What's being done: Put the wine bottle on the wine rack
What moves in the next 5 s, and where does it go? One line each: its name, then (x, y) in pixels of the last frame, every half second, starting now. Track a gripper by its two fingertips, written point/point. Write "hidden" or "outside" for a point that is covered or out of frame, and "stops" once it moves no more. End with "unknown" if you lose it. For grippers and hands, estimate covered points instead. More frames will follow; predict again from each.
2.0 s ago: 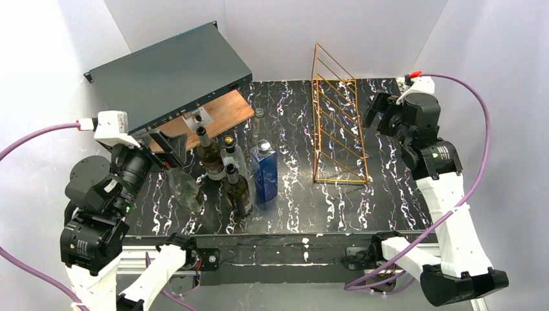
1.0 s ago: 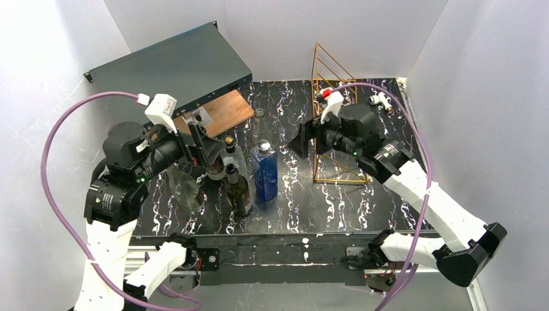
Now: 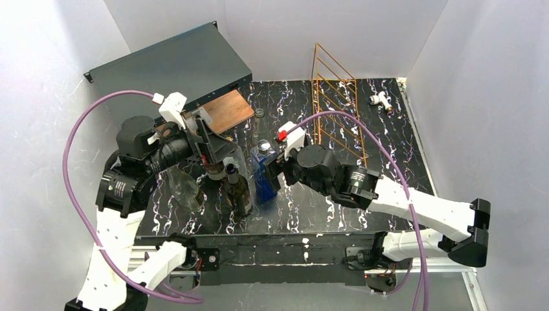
blue square glass bottle: (265, 174) (265, 174) (265, 174) (265, 174) (265, 174) (272, 179) (297, 182) (322, 185) (346, 180) hidden (375, 139)
robot's left gripper: (217, 141)/(236, 145) (219, 140)/(238, 143) (219, 142)/(238, 145) (219, 144)/(238, 147) (219, 144)/(238, 147) (219, 144)/(238, 147) (221, 144)/(239, 147) (222, 143)/(241, 145) (224, 143)/(243, 145) stops
robot's right gripper: (263, 172)/(286, 154) (259, 174)/(283, 158) (255, 172)/(280, 158) (254, 169)/(277, 156) (254, 166)/(271, 154) (262, 173)/(278, 159) (290, 177)/(306, 163) (318, 174)/(336, 161) (345, 160)/(367, 151) (362, 128)/(385, 125) (371, 100)/(391, 96)

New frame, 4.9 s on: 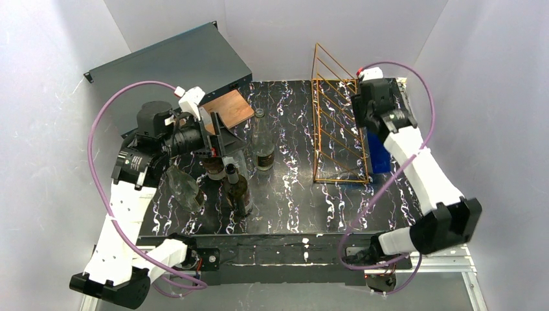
blue square glass bottle: (376, 144) (372, 114) (375, 121) (372, 126) hidden (355, 101) (356, 97) (356, 82) (357, 72) (357, 68) (357, 63)
robot's left gripper: (228, 142)/(246, 145) (229, 142)/(246, 145) (271, 154)/(289, 161) (302, 147)/(323, 154) (300, 146)/(322, 154) (287, 149)/(309, 160) (280, 158)/(302, 170) (272, 149)/(295, 162) (273, 151)/(296, 163) (277, 152)/(299, 164) (279, 153)/(302, 165)
robot's right gripper: (366, 118)/(387, 114) (365, 95)/(384, 91) (369, 102)/(388, 98) (366, 108)/(386, 105) (353, 99)/(372, 96) (342, 91)/(359, 88) (340, 81)/(356, 77) (344, 62)/(360, 58) (340, 53)/(356, 49) (346, 53)/(363, 50) (347, 42)/(364, 39)

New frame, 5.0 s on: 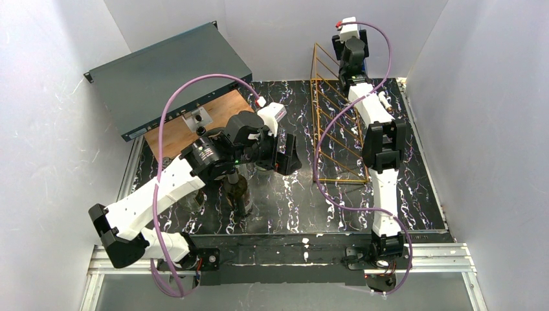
blue square glass bottle: (357, 63) hidden hidden hidden hidden hidden hidden (335, 66) stops
robot's left gripper: (279, 153)/(302, 165) (284, 153)/(307, 164) (285, 150)/(308, 159) (284, 147)/(306, 155) (284, 147)/(307, 155) (285, 146)/(308, 154) (284, 148)/(307, 156) stops
robot's right gripper: (347, 43)/(364, 40) (346, 47)/(363, 45) (345, 47)/(362, 45) (341, 49)/(358, 46) (339, 51)/(355, 46) (331, 53)/(349, 48) (326, 53)/(346, 48) (323, 53)/(345, 47) (322, 54)/(345, 48) (321, 50)/(344, 46) (320, 40)/(344, 36)

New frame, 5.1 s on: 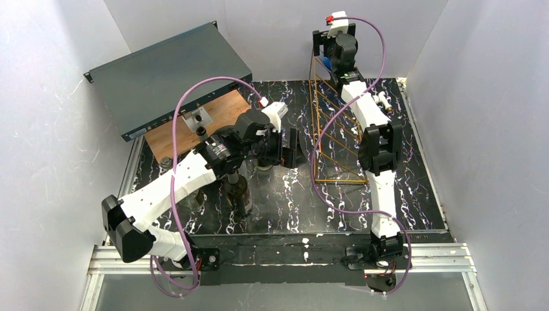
robot's left gripper: (285, 152)/(307, 160) (285, 152)/(307, 160) (280, 152)/(302, 160) (270, 145)/(291, 154) (239, 153)/(259, 163) (204, 166)/(225, 174) (194, 170)/(216, 176) (194, 171)/(217, 176) (190, 169)/(214, 173) stops
robot's right gripper: (319, 38)/(343, 34) (319, 37)/(343, 33) (321, 37)/(347, 34) (323, 70)/(350, 71) (331, 94)/(357, 97) (273, 150)/(292, 137) (242, 205)/(259, 182) (227, 191)/(248, 170) (222, 185)/(237, 172) (223, 178)/(231, 171) (232, 178)/(240, 170)

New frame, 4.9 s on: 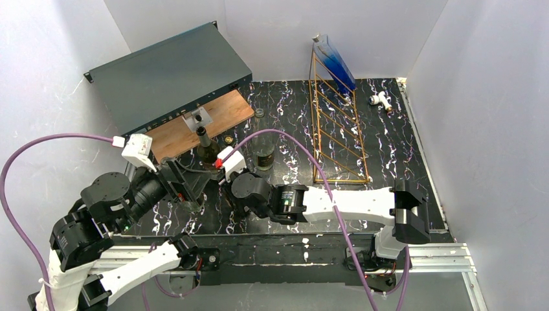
dark olive wine bottle: (237, 193) (248, 188) (257, 170) (268, 151) hidden hidden (328, 67) (334, 66) (346, 66) (353, 66) hidden
robot's left gripper: (187, 168)/(211, 173) (189, 166)/(214, 172) (199, 167)/(224, 173) (205, 166)/(229, 172) (210, 167)/(235, 173) (222, 167)/(248, 174) (207, 150)/(235, 160) (208, 147)/(237, 158) (206, 149)/(235, 161) stops
robot's right gripper: (223, 178)/(232, 171) (238, 173)/(247, 166) (250, 159)/(259, 151) (265, 122)/(276, 115) (271, 74)/(284, 69) (301, 41)/(314, 38) (316, 39)/(326, 37) (324, 39)/(333, 37) (344, 43)/(352, 41) (347, 41)/(356, 40) (347, 49)/(356, 47)

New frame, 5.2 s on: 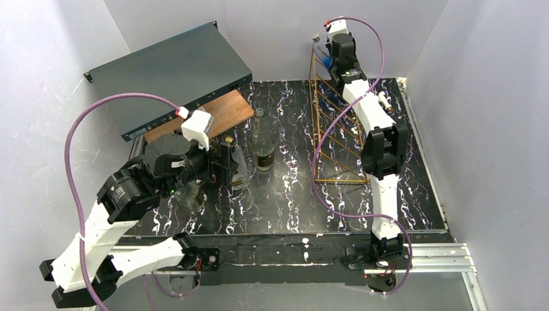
robot's right gripper: (344, 51)/(352, 49) (340, 55)/(348, 53) (337, 58)/(344, 55) (336, 59)/(344, 56) (332, 60)/(339, 57) (328, 63)/(335, 59) (324, 66)/(332, 60) (322, 69)/(333, 62) (322, 71)/(339, 61) stops

